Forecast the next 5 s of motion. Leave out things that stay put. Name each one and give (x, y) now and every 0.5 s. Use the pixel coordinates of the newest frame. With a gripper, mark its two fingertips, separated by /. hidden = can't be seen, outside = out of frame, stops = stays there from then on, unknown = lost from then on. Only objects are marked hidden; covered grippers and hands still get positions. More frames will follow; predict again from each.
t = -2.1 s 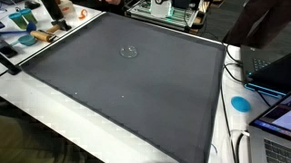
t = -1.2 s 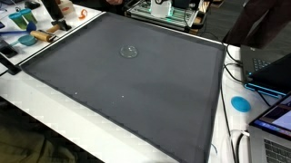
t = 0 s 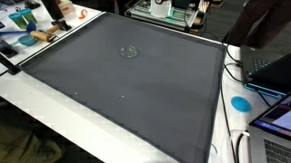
thin wooden stick: hidden hidden hidden hidden (145, 10) (142, 21) (141, 31) (138, 38) (133, 40) (124, 38) (115, 36)
gripper: outside outside outside outside outside (143, 10)/(147, 11) (143, 22)/(146, 23) (139, 30)/(142, 30) (133, 33)/(136, 33) (123, 33)/(126, 33) (110, 29)/(113, 29)

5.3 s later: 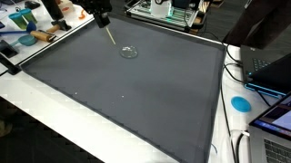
thin wooden stick: (110, 35) (103, 29) (102, 25) (104, 21) (107, 18) (110, 16) (113, 16) (117, 15) (120, 12) (123, 9) (131, 9)
gripper: (104, 26)/(106, 26) (94, 20)/(96, 20) (97, 17)/(98, 16) (99, 12)/(100, 11) (102, 9)/(103, 8) (106, 8)/(108, 7) (109, 8)/(111, 7) (114, 6)/(116, 5) (117, 2)/(120, 2) outside outside

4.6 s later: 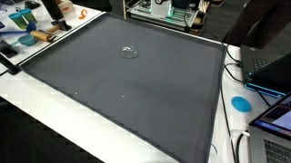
thin wooden stick: (124, 9) (132, 9) (133, 15) (131, 25) (129, 33) (128, 40) (128, 44) stops
gripper: outside outside (130, 6)/(133, 6) (129, 15)/(132, 15) (126, 25)/(128, 25) (125, 32)/(128, 32) (126, 37)/(129, 37) stops

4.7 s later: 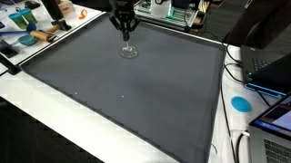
thin wooden stick: (127, 46) (128, 45) (128, 45) (128, 41) (128, 36) (129, 31) (130, 30) (132, 30) (136, 31) (137, 33) (136, 37)
gripper: (126, 39)/(128, 39) (126, 39)/(128, 39) (126, 38)/(128, 38) (125, 34)/(128, 34) (126, 28)/(128, 28) (128, 22)/(131, 22) (129, 21)/(132, 22) (131, 22)/(134, 22) (136, 22)/(139, 23) (139, 25)/(142, 26) (139, 29)/(142, 30)

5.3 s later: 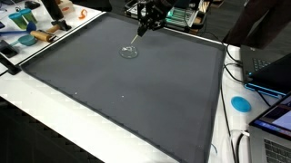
thin wooden stick: (135, 39) (134, 44) (133, 48) (132, 48) (131, 50) (127, 54) (123, 61) (121, 63) (120, 61) (120, 58) (117, 52)
gripper: (139, 32)/(141, 34) (139, 38)/(141, 40) (138, 42)/(140, 44) (137, 44)/(139, 45) (136, 44)/(138, 46) (131, 48)/(134, 50) (126, 53)/(129, 55) (122, 55)/(125, 56) (119, 54)/(122, 55) (119, 50)/(122, 51) (114, 43)/(117, 44)

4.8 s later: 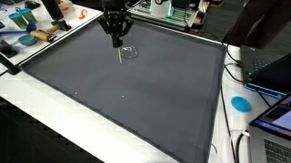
thin wooden stick: (120, 55) (112, 47) (113, 40) (114, 33) (117, 28) (121, 25) (125, 23) (130, 22) (135, 21) (135, 18) (132, 15)
gripper: (117, 46)/(120, 47) (109, 38)/(112, 38) (108, 31)/(110, 30) (110, 25)/(113, 24) (112, 20)/(115, 19) (116, 17)/(119, 16) (120, 15)/(123, 14) (125, 14)/(128, 13) (130, 12)/(133, 11) (133, 10)/(136, 9) (131, 7)/(134, 7)

